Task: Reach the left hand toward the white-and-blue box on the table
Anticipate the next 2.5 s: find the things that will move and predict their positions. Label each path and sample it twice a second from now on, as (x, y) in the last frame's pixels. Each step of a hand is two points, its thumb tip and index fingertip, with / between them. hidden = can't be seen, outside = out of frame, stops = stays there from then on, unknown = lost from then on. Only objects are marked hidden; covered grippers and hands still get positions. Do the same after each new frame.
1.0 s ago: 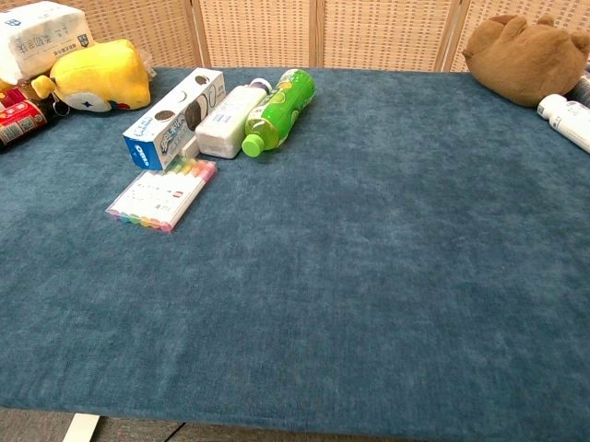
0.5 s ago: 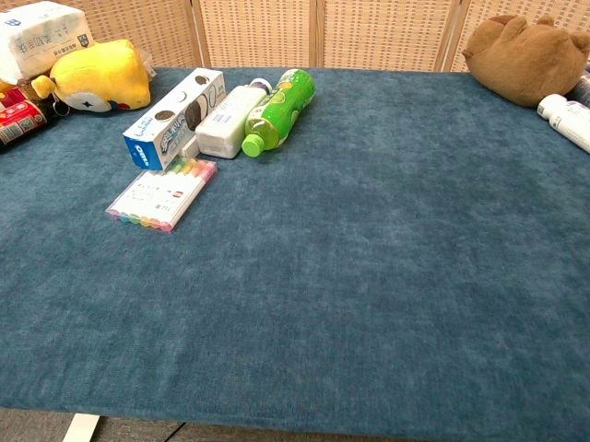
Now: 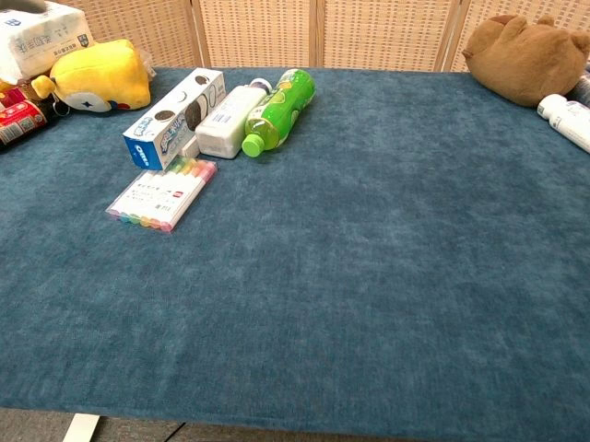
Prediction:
white-and-blue Oreo box: (174, 118) (174, 118) (176, 119) (176, 111) (173, 68) (170, 20)
left robot hand: (42, 8)/(120, 0) (87, 129)/(178, 80) (123, 148)/(192, 120) (143, 145)/(182, 126) (135, 90)/(176, 64) (120, 35)/(167, 3)

